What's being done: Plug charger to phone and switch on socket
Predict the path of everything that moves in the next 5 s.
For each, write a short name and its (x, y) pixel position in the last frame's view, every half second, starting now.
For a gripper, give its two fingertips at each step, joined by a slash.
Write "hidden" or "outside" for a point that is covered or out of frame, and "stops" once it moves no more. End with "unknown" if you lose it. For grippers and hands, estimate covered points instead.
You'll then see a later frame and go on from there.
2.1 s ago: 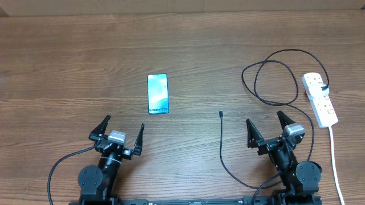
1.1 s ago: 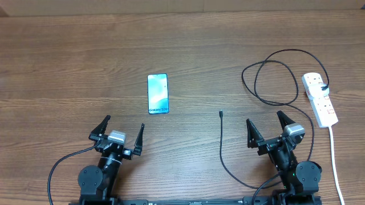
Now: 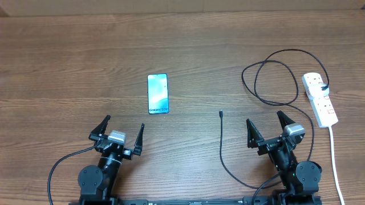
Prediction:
robot's left gripper: (109, 117)/(140, 125) (109, 117)/(140, 125) (109, 117)/(140, 125) (109, 117)/(140, 125) (111, 115)/(142, 124) (116, 111)/(148, 126) (91, 138)/(140, 163) (122, 69)/(156, 120) (145, 57)/(164, 76) (151, 65)/(167, 71) (153, 73)/(161, 74)

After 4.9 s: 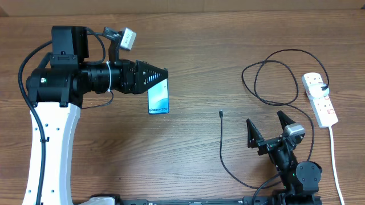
robot's left gripper: (152, 71)/(163, 73) (151, 78)/(151, 78) (131, 98)/(155, 94) (123, 114)/(149, 104) (127, 116)/(157, 108) (143, 113)/(173, 109) (146, 113)/(176, 109) (149, 120)/(177, 117) (149, 121)/(175, 120) (151, 120)/(176, 119) (147, 117)/(172, 115)

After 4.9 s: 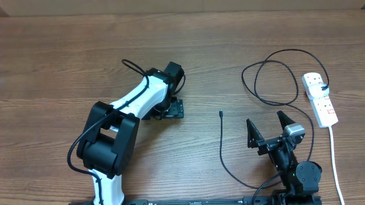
blue-screen Galaxy smartphone: hidden hidden hidden hidden (157, 93) (157, 93) (159, 93) (158, 110) (157, 122) (157, 125) (157, 125)
robot's left gripper: (149, 118)/(174, 116) (146, 113)/(171, 111) (147, 106)/(172, 104) (144, 103)/(169, 100) (144, 99)/(168, 96) (145, 97)/(170, 94) (149, 98)/(165, 96) (148, 112)/(166, 110) (146, 129)/(168, 127) (146, 124)/(171, 120) (146, 122)/(171, 119)

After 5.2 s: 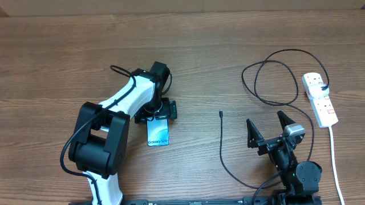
blue-screen Galaxy smartphone: (157, 125) (157, 125) (157, 125) (157, 125) (158, 125) (159, 125) (159, 124) (160, 122) (172, 117) (185, 113) (188, 113)
robot's left gripper: (146, 122)/(171, 119) (147, 121)/(172, 118) (147, 121)/(170, 118) (147, 124)/(169, 122) (146, 128)/(169, 125) (149, 128)/(166, 126) (150, 127)/(167, 125) (151, 126)/(168, 122) (167, 119)/(183, 115) (179, 118)/(192, 113) (182, 117)/(194, 111)

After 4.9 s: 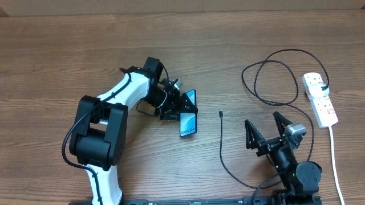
blue-screen Galaxy smartphone: (188, 113) (189, 112) (189, 112) (189, 112) (189, 112) (191, 110) (192, 110) (192, 108) (189, 101) (186, 90) (186, 89)
robot's left gripper: (182, 117)/(194, 112) (183, 116)/(195, 111) (183, 116)/(195, 111) (183, 116)/(195, 111) (183, 116)/(195, 111) (185, 115)/(197, 109) (188, 114)/(199, 107) (187, 114)/(199, 107) (191, 106)/(198, 98) (197, 90)/(198, 87) (197, 89)/(197, 87)
robot's right gripper: (248, 121)/(274, 113) (246, 124)/(269, 119) (252, 103)/(280, 101) (230, 105)/(241, 107) (196, 112)/(214, 112) (190, 114)/(203, 115) (190, 117)/(198, 118) (193, 118)/(193, 118) (190, 110)/(190, 110) (187, 103)/(187, 103) (187, 103)/(187, 103)

